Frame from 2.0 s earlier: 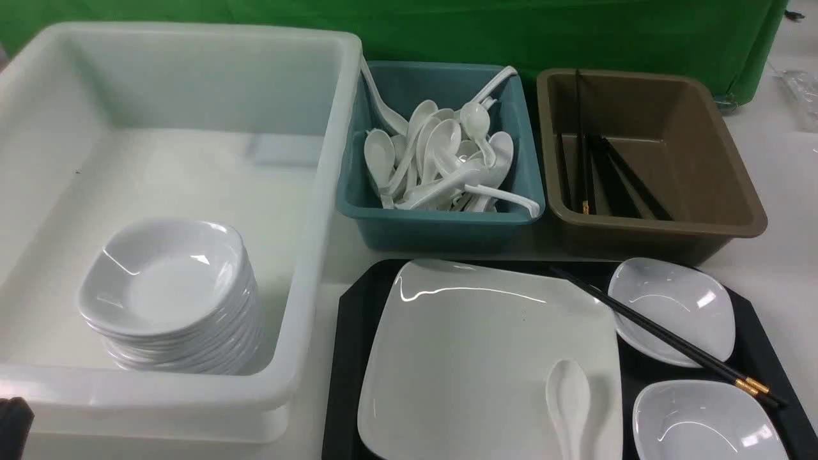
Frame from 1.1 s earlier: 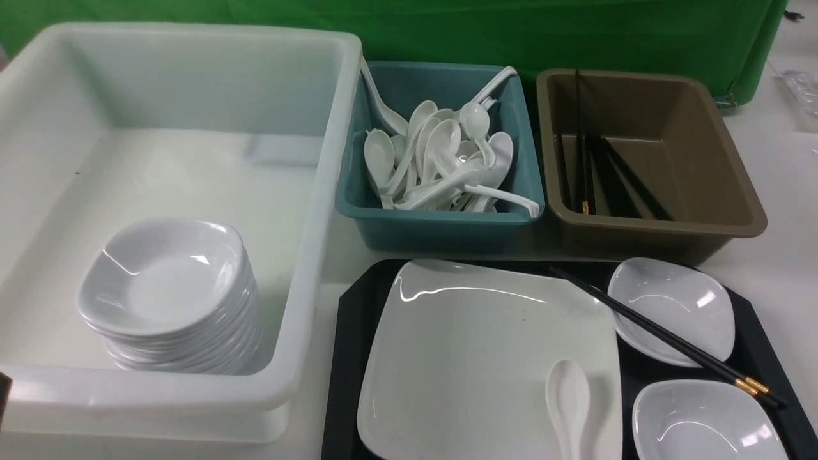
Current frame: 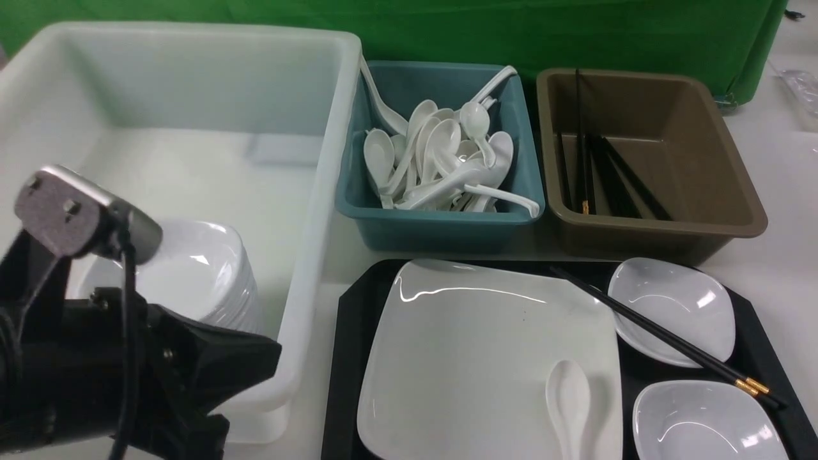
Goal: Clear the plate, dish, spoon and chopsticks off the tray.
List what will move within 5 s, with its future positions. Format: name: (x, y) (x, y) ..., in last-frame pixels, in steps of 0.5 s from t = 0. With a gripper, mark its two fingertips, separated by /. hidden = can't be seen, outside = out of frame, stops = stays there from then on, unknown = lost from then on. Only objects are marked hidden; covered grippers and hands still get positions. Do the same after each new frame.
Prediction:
black chopsticks with gold bands: (668, 336) (668, 336) (668, 336) (683, 336) (698, 335) (701, 282) (654, 91) (598, 176) stops
small white dish: (709, 433) (709, 433) (709, 433) (703, 440) (697, 448) (691, 454) (691, 454) (691, 454) (691, 454) hidden (689, 431)
robot's left gripper: (263, 355)/(263, 355) (265, 314)/(266, 315) (247, 349)/(248, 350) (240, 342)/(241, 343) (236, 336)/(237, 338) (225, 298)/(226, 299) (191, 217)/(193, 219) (192, 224)/(194, 225) (201, 243)/(202, 244) (206, 253)/(207, 254) (207, 254)/(208, 255)
robot's right gripper: outside (810, 381)/outside (697, 331)/(720, 313) (649, 327)/(676, 310) (650, 341)/(667, 328) (666, 301)/(672, 293) (636, 60)/(648, 60) (666, 113)/(698, 110) outside/(706, 458) outside outside

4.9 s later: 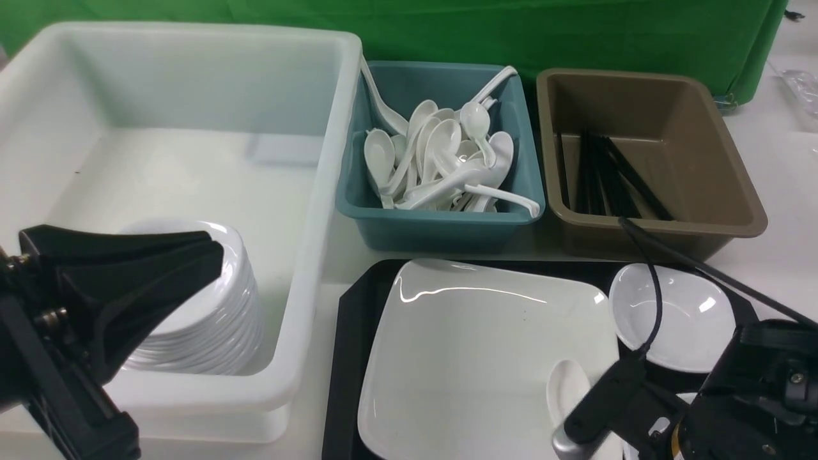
small white dish: (688, 445) (697, 377) (260, 233) (149, 241) (153, 269) (157, 274) stops
small white dish: (674, 317) (674, 317) (674, 317) (674, 317) (674, 317) (674, 315) (674, 313) (674, 311) (562, 238) (389, 178) (148, 231)
robot's left gripper: (207, 254)/(208, 255) (192, 261)/(193, 262) outside outside outside (83, 302)/(84, 303) (99, 299)/(101, 300) (101, 302)/(103, 303) (102, 307)/(103, 308) (10, 318)/(12, 319) outside
robot's right gripper: outside (689, 434)/(696, 428) (236, 213)/(238, 202) (153, 280)/(156, 265) (235, 289)/(255, 225) (652, 310)/(672, 277) (644, 364)/(667, 327) (635, 363)/(647, 338) (663, 346)/(667, 340) (316, 209)/(320, 199) (119, 284)/(120, 271)

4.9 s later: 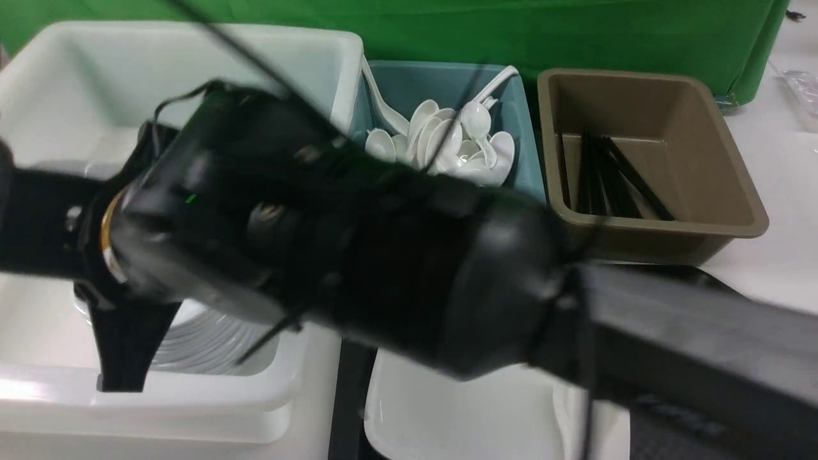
small white dish: (147, 224) (153, 259) (155, 266) hidden hidden hidden (155, 266) stops
white soup spoon: (574, 417) (574, 417) (574, 417) (574, 417) hidden hidden hidden (480, 39) (403, 106) (391, 135) (391, 135)
robot's left gripper: outside outside (61, 367)/(63, 367) (327, 407)/(328, 407) (575, 442)/(588, 453) (537, 437)/outside (540, 398)/(552, 410) (451, 60)/(464, 65) (396, 86)/(440, 99) (420, 367)/(420, 373) (410, 411)/outside
robot's right gripper: (111, 270)/(112, 262) (207, 308)/(205, 252) (441, 194)/(452, 171) (812, 362)/outside outside outside outside outside outside outside outside

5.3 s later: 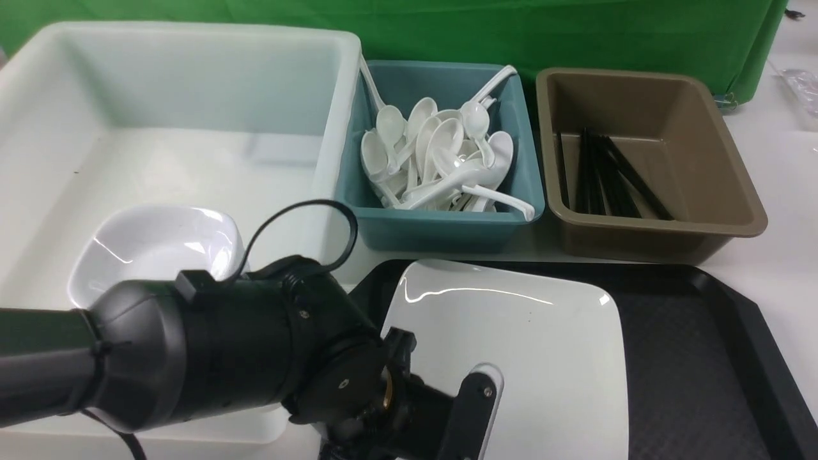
large white square plate: (498, 367) (495, 363) (497, 358) (527, 390) (530, 368) (505, 224) (242, 82) (143, 121) (140, 128) (149, 154) (161, 180)
robot's left gripper: (402, 426)/outside (398, 423)/outside (412, 422)/(403, 440) outside (456, 403)/(455, 410) (395, 226)/(395, 235) (200, 67)/(202, 73) (168, 104)/(170, 108) (197, 113)/(199, 117) (208, 118)/(222, 137) (249, 76)/(255, 80)

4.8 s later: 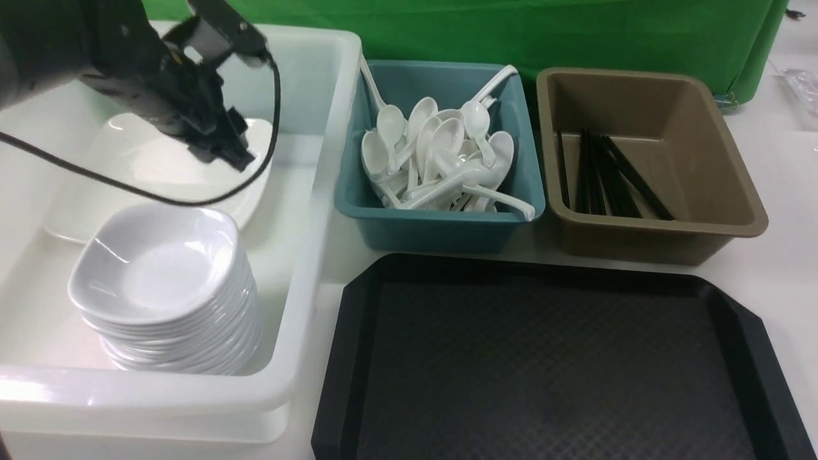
robot's left gripper: (218, 123)/(238, 144) (185, 55)/(186, 56) (36, 208)/(38, 209) (59, 255)/(61, 256) (63, 259)/(64, 260) (70, 267)/(71, 268) (66, 269)/(68, 270) outside (9, 426)/(11, 426) stops

